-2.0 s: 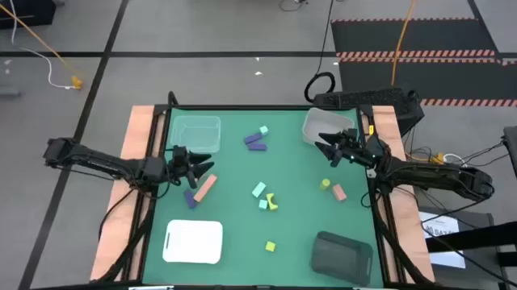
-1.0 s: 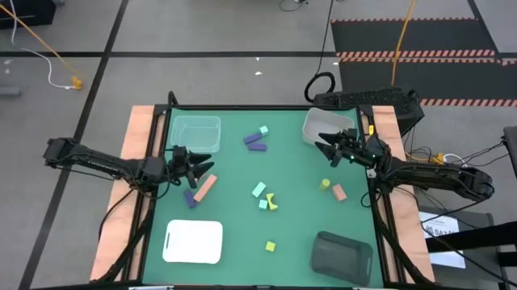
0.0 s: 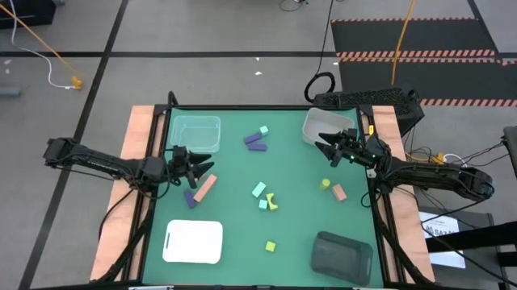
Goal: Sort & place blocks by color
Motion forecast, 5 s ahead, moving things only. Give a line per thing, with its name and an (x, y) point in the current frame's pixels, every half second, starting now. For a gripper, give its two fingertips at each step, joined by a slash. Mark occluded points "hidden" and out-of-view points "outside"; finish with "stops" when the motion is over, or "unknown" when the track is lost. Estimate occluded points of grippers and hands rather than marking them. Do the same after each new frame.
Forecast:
robot's left gripper: (212, 156)/(214, 163) (212, 156)/(214, 163) (212, 156)/(214, 163) (212, 156)/(214, 163) (212, 156)/(214, 163) (212, 155)/(214, 161) (202, 137)/(201, 142) (205, 123)/(206, 129) (220, 116)/(226, 122) (219, 112)/(226, 118) (218, 110)/(225, 116)
robot's right gripper: (315, 144)/(318, 137) (315, 144)/(318, 137) (316, 142)/(320, 134) (322, 131)/(325, 126) (331, 118)/(332, 111) (320, 113)/(326, 104) (320, 108)/(326, 102) (310, 124)/(320, 118) (323, 172)/(330, 164) (323, 184)/(334, 175) (321, 187)/(329, 180)

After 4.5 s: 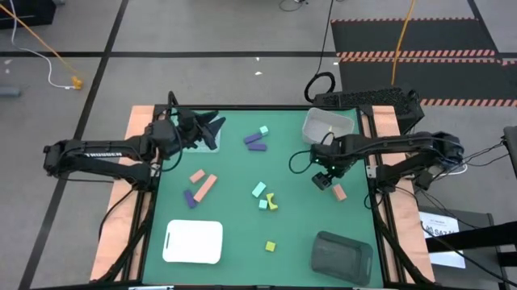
yellow cylinder block: hidden hidden hidden (286, 152) (269, 129) (276, 124) (300, 122) hidden hidden (330, 137) hidden
orange rectangular block: (339, 192) (339, 192) (339, 192) (339, 192) (339, 192) (339, 192) (339, 192) (339, 192) (339, 192) (339, 192) (326, 182)
robot's right gripper: (323, 184)/(334, 175) (321, 187)/(329, 180) (322, 184)/(325, 180) (285, 153)/(287, 150) (269, 131)/(271, 126) (274, 123)/(276, 118) (303, 125)/(306, 122) (321, 127)/(326, 125) (317, 136)/(328, 131) (328, 178)/(338, 173) (334, 191)/(346, 187)

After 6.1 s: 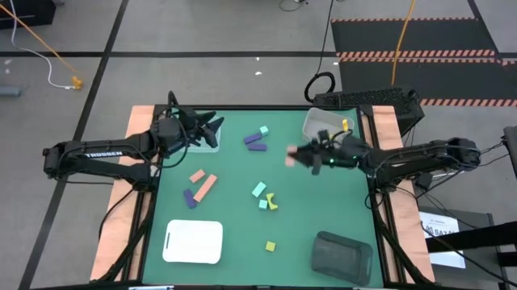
orange rectangular block: (291, 155) (293, 147) (297, 164) (308, 215) (334, 251) (334, 262) (332, 267) stops
robot's left gripper: (216, 113)/(224, 118) (216, 112)/(224, 118) (218, 119)/(225, 124) (220, 126)/(226, 130) (224, 138)/(229, 142) (225, 142)/(230, 146) (235, 143)/(237, 152) (252, 144)/(256, 154) (249, 144)/(253, 153) (258, 141)/(260, 151) (257, 143)/(259, 152)
robot's right gripper: (288, 153)/(288, 151) (292, 144)/(292, 138) (291, 151)/(291, 146) (304, 219)/(304, 218) (334, 252)/(335, 250) (337, 258)/(339, 251) (327, 254)/(323, 246) (297, 212)/(296, 205) (286, 166)/(288, 159) (288, 148)/(292, 141) (290, 141)/(295, 134)

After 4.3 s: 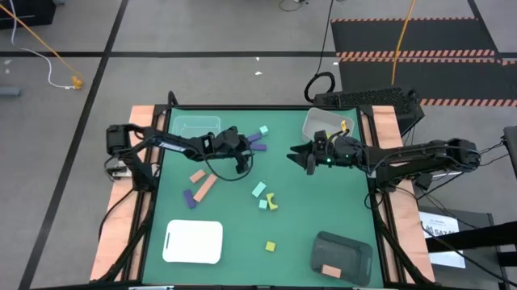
purple rectangular block: (257, 147) hidden (257, 147) hidden (265, 112) (265, 119) (258, 125) (223, 131) hidden (201, 141) hidden
robot's left gripper: (251, 144)/(254, 154) (258, 143)/(260, 152) (256, 146)/(257, 151) (263, 140)/(265, 145) (266, 113)/(268, 118) (264, 119)/(265, 124) (259, 123)/(261, 128) (215, 134)/(218, 137) (199, 132)/(204, 134) (202, 127)/(211, 132) (242, 125)/(247, 136)
robot's right gripper: (287, 155)/(290, 148) (289, 141)/(294, 135) stops

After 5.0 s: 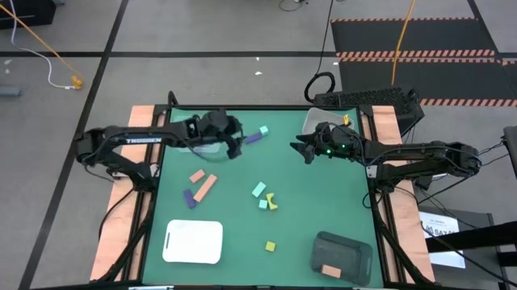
robot's left gripper: (242, 125)/(247, 136) (250, 135)/(254, 145) (247, 132)/(252, 141) (247, 134)/(249, 141) (249, 141)/(249, 141) (252, 133)/(255, 139) (248, 135)/(252, 142) (248, 136)/(252, 143) (249, 140)/(251, 144) (256, 126)/(259, 129) (260, 126)/(262, 131)

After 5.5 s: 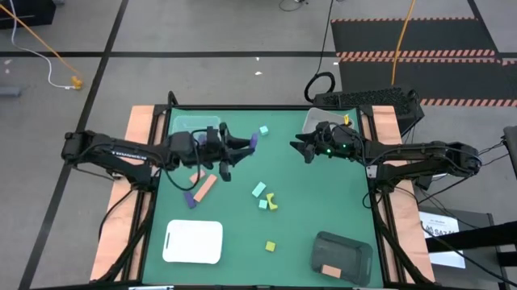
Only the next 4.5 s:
purple rectangular block: (254, 143) (235, 136) hidden hidden hidden (213, 135) stops
robot's left gripper: (254, 144)/(255, 149) (242, 139)/(245, 142) (204, 128)/(208, 130) (197, 124)/(205, 125) (214, 136)/(222, 142) (216, 161)/(223, 169) (197, 181)/(205, 188) (196, 184)/(207, 193) (202, 186)/(210, 194) (206, 184)/(211, 189)

